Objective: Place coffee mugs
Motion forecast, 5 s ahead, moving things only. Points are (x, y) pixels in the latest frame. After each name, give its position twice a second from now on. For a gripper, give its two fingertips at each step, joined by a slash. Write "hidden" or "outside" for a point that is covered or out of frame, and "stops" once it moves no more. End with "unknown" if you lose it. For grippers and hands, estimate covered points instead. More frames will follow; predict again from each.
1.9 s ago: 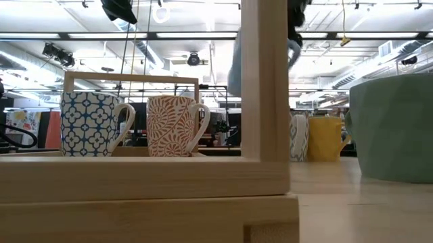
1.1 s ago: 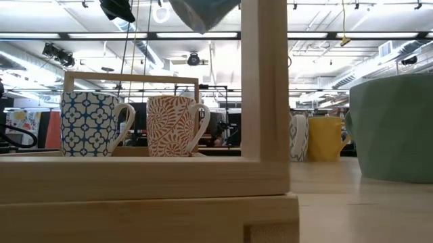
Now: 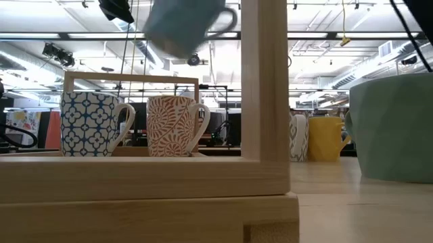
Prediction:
light blue mug: (186, 18) (180, 65) (172, 93) (178, 112) (181, 117) (177, 121) (174, 124) stops
robot's left gripper: (130, 29)/(124, 15) (122, 34)/(115, 21) stops
robot's right gripper: (186, 11)/(186, 12) (175, 54)/(175, 55) (165, 78)/(164, 79) (167, 89)/(166, 90) (172, 96)/(170, 97) (170, 95)/(168, 96) (168, 94)/(165, 95) (166, 93)/(162, 95) (166, 95)/(163, 96) (190, 47)/(185, 51) (286, 3)/(274, 14)

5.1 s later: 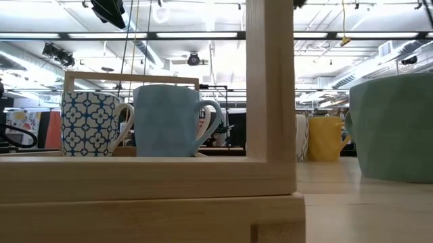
robot's left gripper: (122, 34)/(115, 21) (122, 34)/(115, 21) (128, 30)/(123, 16) (143, 19)/(139, 4) (144, 18)/(140, 3) (144, 18)/(140, 3) (145, 18)/(141, 2) (145, 17)/(142, 1) (154, 8)/outside stops
robot's right gripper: (303, 6)/(290, 16) (366, 26)/(351, 35) (388, 109)/(374, 112) (382, 106)/(369, 109) (403, 106)/(386, 111) (416, 80)/(398, 92) (405, 36)/(380, 52) (367, 90)/(351, 92) (372, 105)/(355, 107) (363, 57)/(346, 67) (358, 40)/(341, 52)

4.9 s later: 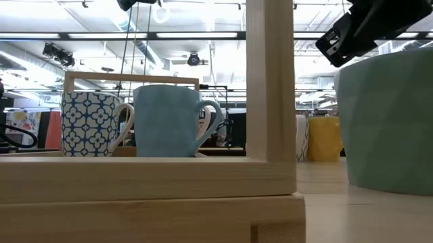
green mug: (401, 122) (401, 122) (401, 122) (401, 122) (402, 119) (388, 105) (320, 49) (258, 41) (221, 20) (211, 12) (207, 9)
robot's left gripper: (154, 9)/outside (154, 9)/outside (153, 9)/outside (152, 10)/outside (152, 11)/outside (152, 10)/outside (152, 10)/outside (155, 9)/outside (176, 5)/outside outside outside
robot's right gripper: (358, 40)/(341, 52) (354, 43)/(339, 55) (356, 65)/(341, 75) (374, 95)/(356, 103) (373, 116)/(359, 120) (347, 105)/(342, 107) (285, 30)/(281, 30) (241, 20)/(237, 17) outside outside outside

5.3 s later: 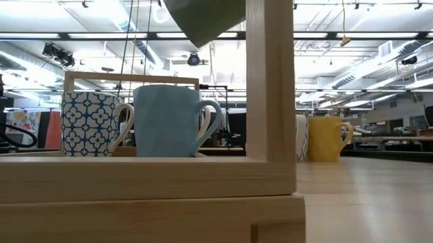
green mug: (205, 8) (202, 3) (202, 2) (202, 2) (202, 2) (200, 5) (187, 6) (160, 1) (120, 1) (100, 0) (84, 1)

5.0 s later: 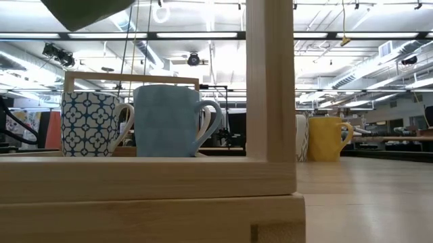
light blue mug: (171, 126) (171, 126) (171, 126) (171, 126) (171, 126) (177, 126) (186, 126) (191, 126) stops
green mug: (84, 1) (76, 36) (73, 71) (71, 90) (75, 106) (77, 115) (73, 118) (66, 119) stops
wooden rack: (147, 162) (147, 162) (147, 162) (147, 162) (147, 162) (165, 164) (187, 165) (193, 165) stops
robot's left gripper: outside (62, 12)/(59, 7) (58, 49)/(55, 45) (58, 68)/(56, 64) (60, 74)/(58, 71) (62, 92)/(60, 90) (57, 110)/(54, 109) (45, 133)/(41, 132) (47, 136)/(38, 133) (46, 137)/(36, 134) (39, 138)/(27, 133)

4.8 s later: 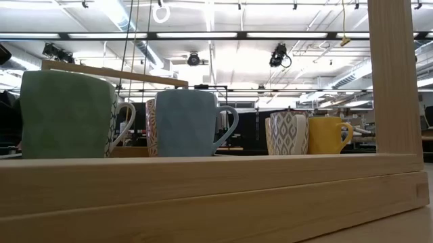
light blue mug: (191, 126) (191, 126) (191, 126) (191, 126) (192, 126) (174, 126) (168, 126) (173, 125) (179, 125) stops
green mug: (66, 119) (66, 119) (66, 119) (66, 119) (67, 120) (61, 123) (62, 125) (70, 126) (78, 127) stops
wooden rack: (193, 165) (193, 165) (193, 165) (193, 165) (196, 166) (131, 162) (97, 158) (96, 156) stops
blue and white patterned mug: (93, 126) (93, 126) (93, 126) (93, 126) (98, 126) (102, 128) (109, 128) (117, 129) (126, 129) stops
red and white patterned mug: (172, 128) (172, 128) (172, 128) (172, 128) (176, 128) (178, 129) (184, 130) (192, 130) (200, 130) stops
robot's left gripper: (44, 140)/(33, 136) (30, 133)/(17, 125) outside (19, 134)/(20, 124) (47, 134)/(58, 126) (68, 129)/(82, 123) (83, 124)/(95, 120) (96, 96)/(107, 91) (111, 63)/(119, 55) (105, 67)/(111, 57) (105, 67)/(111, 57)
robot's right gripper: outside outside outside outside outside outside outside outside (281, 33)/(273, 37) (251, 45)/(246, 47) (228, 61)/(227, 63)

